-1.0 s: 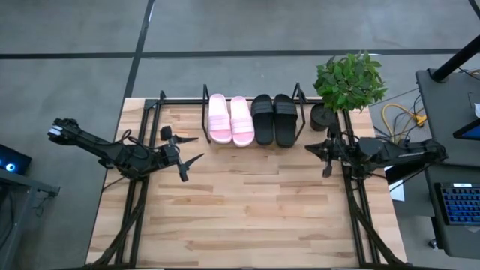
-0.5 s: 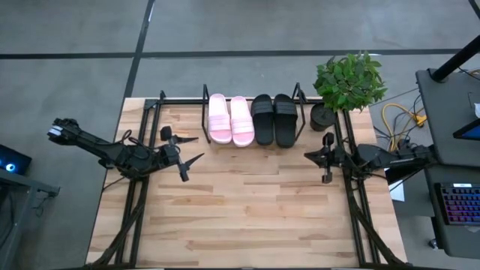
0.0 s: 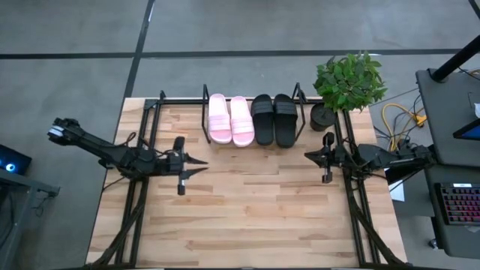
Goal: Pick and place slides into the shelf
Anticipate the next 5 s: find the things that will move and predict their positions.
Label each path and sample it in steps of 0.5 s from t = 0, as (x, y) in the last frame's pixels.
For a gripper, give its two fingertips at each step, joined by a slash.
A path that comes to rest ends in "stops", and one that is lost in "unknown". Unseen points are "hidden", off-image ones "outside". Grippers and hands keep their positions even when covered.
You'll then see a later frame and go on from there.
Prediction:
robot's left gripper: (208, 163)/(208, 167) (208, 137)/(208, 137) (198, 145)/(198, 145) (191, 154)/(191, 154) (189, 158)/(189, 158) (189, 159)/(189, 159) (189, 160)/(189, 160) (189, 160)/(189, 160) (189, 161)/(189, 161) (189, 166)/(189, 166) (189, 166)/(189, 166)

